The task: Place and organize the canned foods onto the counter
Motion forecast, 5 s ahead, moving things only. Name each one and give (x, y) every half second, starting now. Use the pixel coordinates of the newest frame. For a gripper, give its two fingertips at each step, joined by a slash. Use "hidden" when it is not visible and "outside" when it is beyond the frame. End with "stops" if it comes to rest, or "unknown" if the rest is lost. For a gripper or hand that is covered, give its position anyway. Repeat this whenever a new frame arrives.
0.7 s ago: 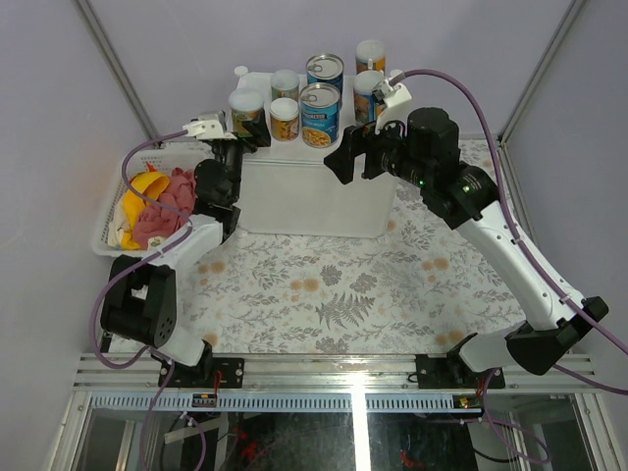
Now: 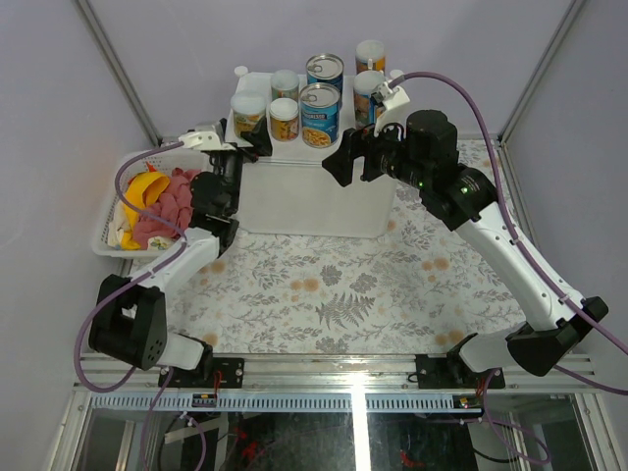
yellow-green can with white plastic lid: (249, 115) (250, 114) (251, 114) (251, 114) (251, 114) (252, 113) (253, 108) (255, 101) stops
robot's left gripper: (223, 120)/(259, 116) (231, 130)/(238, 128) (243, 128)/(246, 127) (250, 126)/(253, 126) (262, 132)/(273, 131) (256, 130)/(267, 128) (251, 126)/(263, 124) (240, 116)/(252, 113) (229, 114)/(242, 109) (211, 114)/(239, 101) (219, 82)/(259, 74)

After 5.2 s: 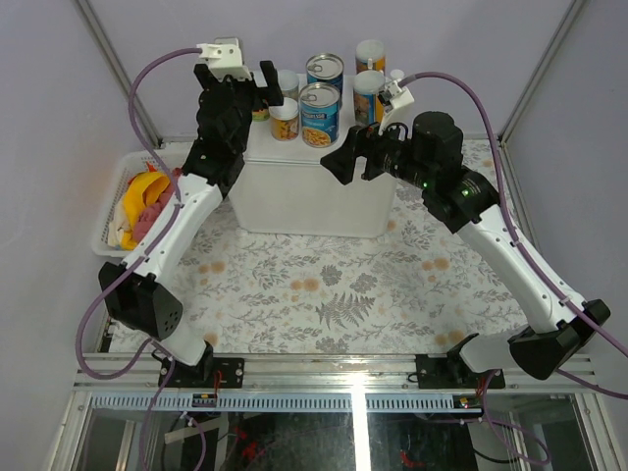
robot's left gripper: (228, 73)/(268, 69) (236, 81)/(275, 82) (234, 81)/(272, 81) (230, 82)/(268, 81) (228, 80)/(263, 78) (221, 76)/(254, 72) (225, 73)/(258, 70) (222, 70)/(255, 67) (221, 73)/(257, 70) (220, 75)/(257, 70) (216, 70)/(254, 65)

